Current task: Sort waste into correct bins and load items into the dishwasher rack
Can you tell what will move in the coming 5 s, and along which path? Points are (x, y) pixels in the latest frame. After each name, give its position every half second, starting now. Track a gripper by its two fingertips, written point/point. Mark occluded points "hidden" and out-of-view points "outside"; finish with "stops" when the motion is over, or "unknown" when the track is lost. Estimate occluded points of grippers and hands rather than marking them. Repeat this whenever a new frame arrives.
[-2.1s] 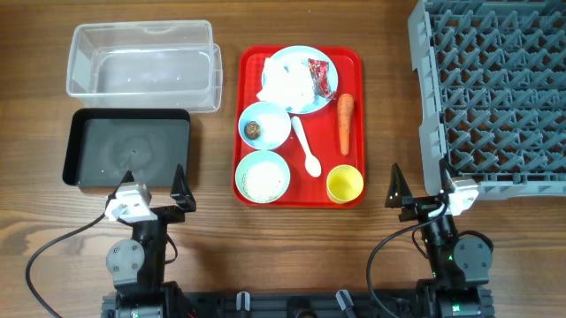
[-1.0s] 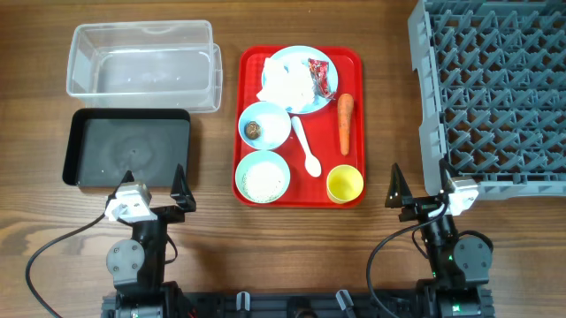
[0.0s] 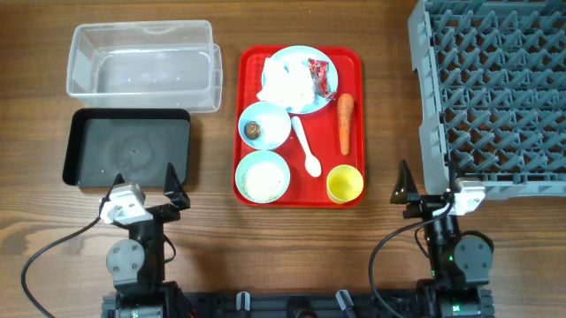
large crumpled white napkin: (281, 86) (281, 86) (281, 86) (281, 86) (281, 86) (281, 86) (283, 87) (287, 88) (289, 88) (281, 87) (235, 82)
robot's left gripper: (122, 175)/(168, 165) (113, 160)/(160, 154) (99, 125)/(151, 119) (139, 81)/(187, 70) (215, 95)/(257, 92) (253, 54)/(295, 58) (262, 73)/(299, 76) (279, 85)/(313, 91) (277, 85)/(302, 91) (289, 86)/(289, 86) (250, 23)/(250, 24)
robot's right gripper: (405, 160)/(450, 160) (438, 149)/(492, 147) (442, 74)/(511, 67) (379, 54)/(427, 34) (360, 77)/(397, 63) (359, 77)/(396, 68) (359, 99)/(395, 95) (360, 99)/(397, 96) (362, 98)/(399, 96) (365, 97)/(404, 95) (367, 96)/(407, 95)

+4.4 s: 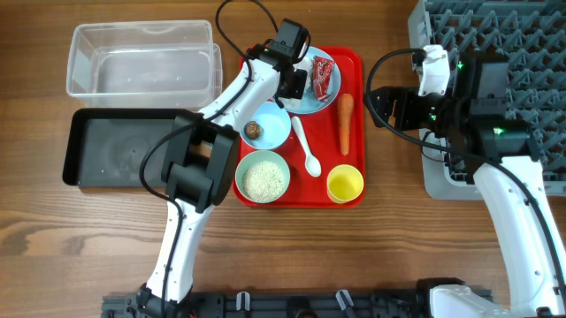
large crumpled white napkin: (290, 88) (244, 83) (199, 78) (182, 75) (185, 73) stops
red wrapper: (322, 78) (321, 78) (320, 79) (319, 79) (319, 79) (319, 79) (319, 79) (318, 79) (314, 78) (307, 79) (247, 41)
robot's left gripper: (289, 87)/(289, 87) (274, 34)/(274, 34) (173, 44)/(178, 43) (160, 55)/(201, 45) (185, 50)/(185, 50) (173, 49)/(197, 42) (281, 32)/(321, 42) (289, 66)/(324, 78) (291, 74)/(315, 83) (301, 79)/(301, 79) (244, 20)/(244, 20)

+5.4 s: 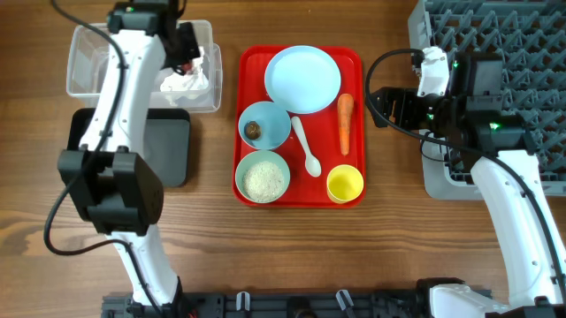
red wrapper: (181, 57) (172, 71) (172, 71) (172, 71) (172, 71) (172, 71) (172, 71) (172, 71) (172, 71) (172, 71) hidden
carrot: (345, 123) (345, 123) (345, 123) (345, 123) (345, 123) (345, 123) (346, 123) (350, 125) (351, 123) (334, 96) (234, 89)
robot's left gripper: (178, 57)/(181, 56) (156, 62)/(197, 49) (232, 63)/(273, 67) (298, 75)/(338, 90) (331, 110)/(366, 128) (335, 108)/(370, 116) (335, 118)/(349, 120) (349, 123)/(359, 125) (349, 121)/(356, 122) (335, 87)/(343, 88) (221, 77)/(228, 76)
robot's right gripper: (367, 100)/(406, 99) (367, 101)/(406, 100) (367, 95)/(407, 93) (409, 73)/(447, 82) (423, 80)/(460, 94) (422, 83)/(458, 98) stops

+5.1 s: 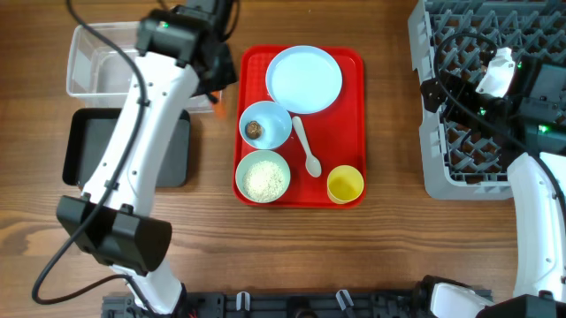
carrot: (210, 88) (128, 123) (130, 151) (143, 159) (143, 168) (135, 174) stops
green bowl: (263, 177) (263, 177) (263, 177) (263, 177) (263, 177) (263, 177) (263, 177) (262, 176) (259, 174) (257, 172) (246, 167)
white rice: (263, 181) (263, 181) (263, 181) (263, 181) (263, 181) (263, 181) (263, 181) (262, 181) (260, 179) (258, 178) (248, 173)
robot's left gripper: (203, 84)/(210, 82) (124, 121)/(130, 118) (126, 151)/(131, 147) (138, 163)/(147, 155) (124, 172)/(154, 145) (176, 118)/(219, 110) (264, 145)/(296, 158) (284, 170)/(301, 177) (289, 172)/(295, 174) (287, 176)/(287, 176) (283, 173)/(283, 173)

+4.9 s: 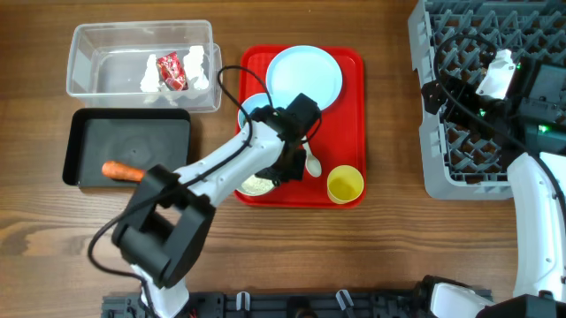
green bowl: (255, 170) (213, 152) (176, 139) (154, 136) (149, 135) (148, 126) (147, 121) (146, 120) (144, 119) (186, 119) (229, 119)
white rice: (256, 177) (213, 157) (174, 142) (149, 142) (144, 151) (147, 155) stops
robot's left gripper: (282, 176)/(282, 176) (261, 148)/(262, 148) (196, 123)/(196, 123) (163, 117)/(163, 117) (157, 126)/(157, 126) (149, 116)/(149, 116) (147, 112)/(147, 112) (147, 111)/(147, 111) (140, 110)/(140, 110) (135, 103)/(135, 103) (200, 81)/(200, 81)

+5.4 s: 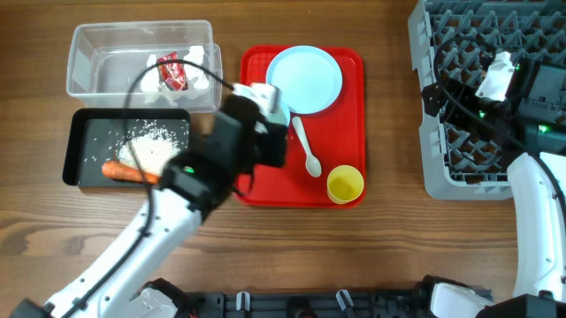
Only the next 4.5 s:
green bowl: (263, 119) (264, 154) (267, 169) stops
blue bowl: (264, 117) (263, 117) (261, 113) (261, 113) (261, 113) (261, 113) (261, 113) (261, 113) (245, 109) (229, 105)
robot's left gripper: (284, 128)/(284, 128) (290, 165)/(290, 165) (289, 181)/(290, 181) (276, 167)/(311, 184) (273, 93)/(313, 109) (264, 114)/(296, 127) (275, 122)/(289, 127) (281, 127)/(284, 128) (282, 118)/(282, 118) (256, 98)/(257, 98)

